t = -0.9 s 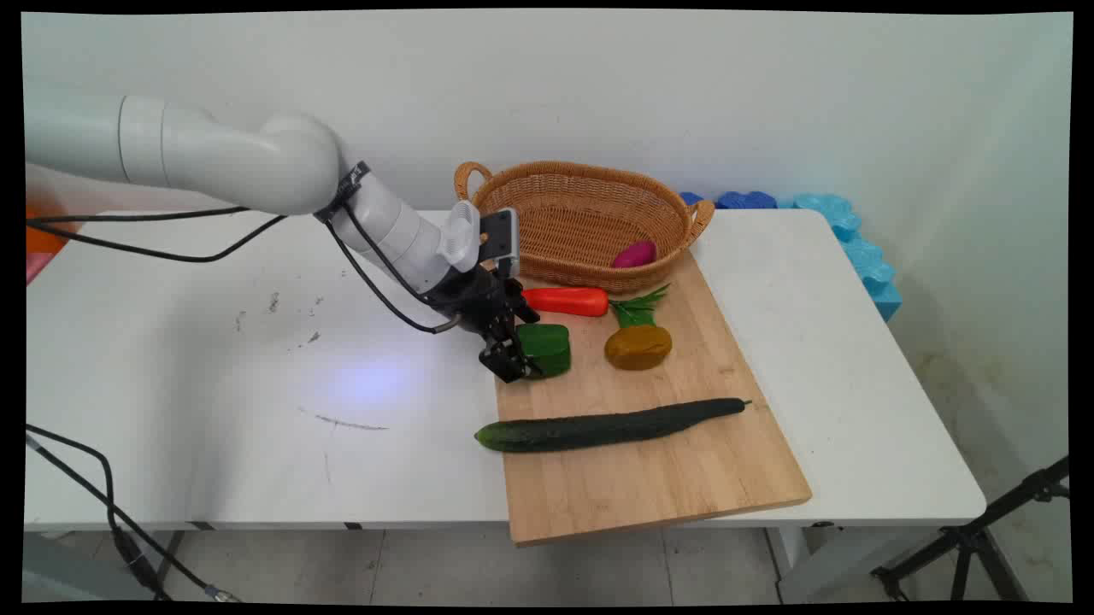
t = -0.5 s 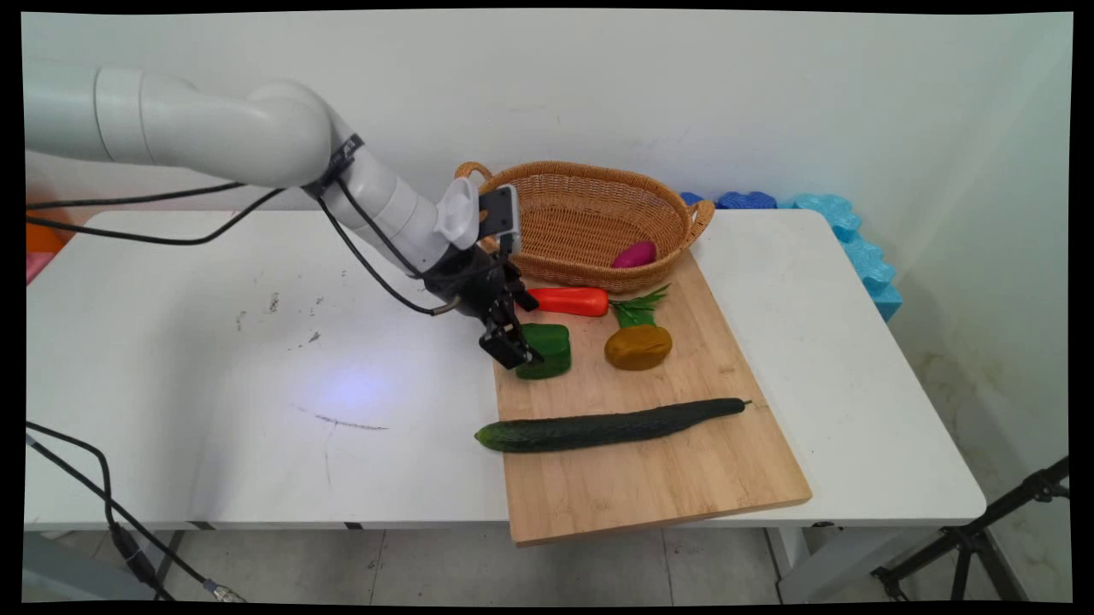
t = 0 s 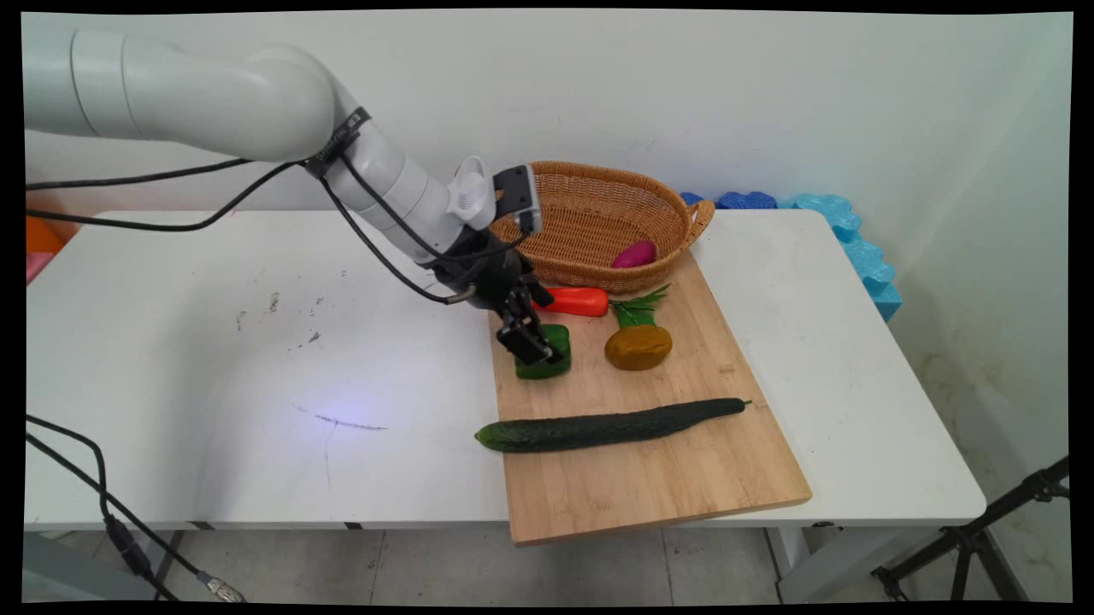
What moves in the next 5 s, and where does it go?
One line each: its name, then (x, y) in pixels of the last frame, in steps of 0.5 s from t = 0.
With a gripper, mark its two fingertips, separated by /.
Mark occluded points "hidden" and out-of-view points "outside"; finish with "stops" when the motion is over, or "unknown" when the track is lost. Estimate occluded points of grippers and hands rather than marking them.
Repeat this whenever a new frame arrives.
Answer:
dark green cucumber: (607, 427) (607, 427) (607, 427) (607, 427) (607, 427) (605, 427) (611, 405) (615, 359) (608, 308) (597, 256) (585, 238)
robot gripper: (559, 357)/(550, 302) (596, 379)/(582, 320) (603, 417)/(594, 355) (598, 445)/(594, 380) (591, 451)/(591, 404) (587, 445)/(591, 414) (594, 422)/(598, 393) (597, 375)/(600, 347) (589, 322)/(592, 296) (577, 269)/(580, 244) (565, 249)/(570, 226)

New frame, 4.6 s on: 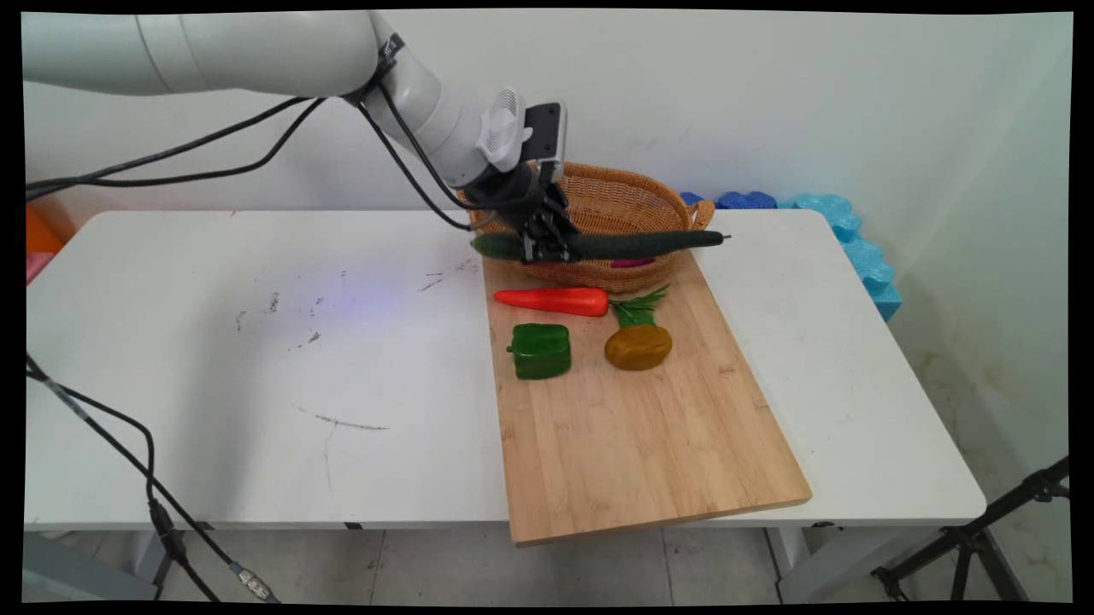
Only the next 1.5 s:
dark green cucumber: (595, 246) (583, 236) (572, 226) (561, 217)
robot gripper: (574, 258)/(578, 234) (563, 247)/(568, 224) (552, 236)/(558, 213) (542, 226)/(549, 203)

